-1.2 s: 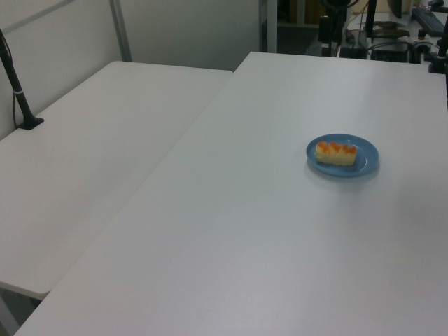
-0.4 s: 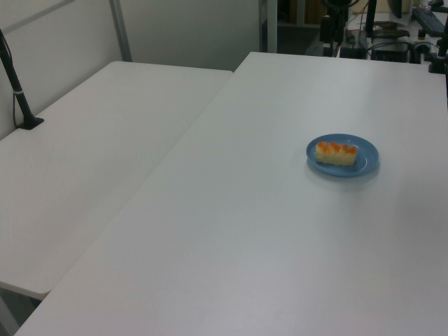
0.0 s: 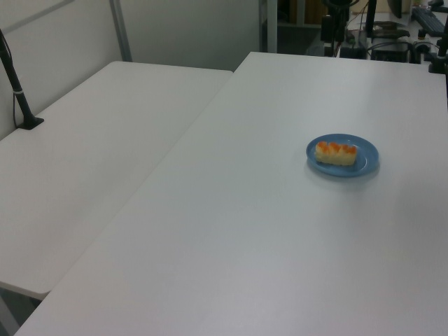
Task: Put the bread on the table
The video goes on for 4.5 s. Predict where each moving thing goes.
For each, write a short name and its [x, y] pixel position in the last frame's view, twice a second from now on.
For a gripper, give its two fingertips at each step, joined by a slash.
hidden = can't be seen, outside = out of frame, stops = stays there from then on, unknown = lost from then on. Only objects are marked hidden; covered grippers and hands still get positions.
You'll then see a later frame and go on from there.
yellow bread with orange top: [336, 153] [336, 153] [336, 153] [336, 153] [336, 153] [335, 152] [332, 133] [324, 92] [311, 110] [306, 119]
gripper: [340, 42]/[330, 55] [339, 42]/[330, 55] [339, 43]/[331, 56] [346, 69]/[342, 84] [346, 121]/[345, 139] [344, 143]/[343, 163] [342, 136]/[340, 148] [332, 86]/[328, 96] [319, 108]/[314, 120] [316, 97]/[308, 114]

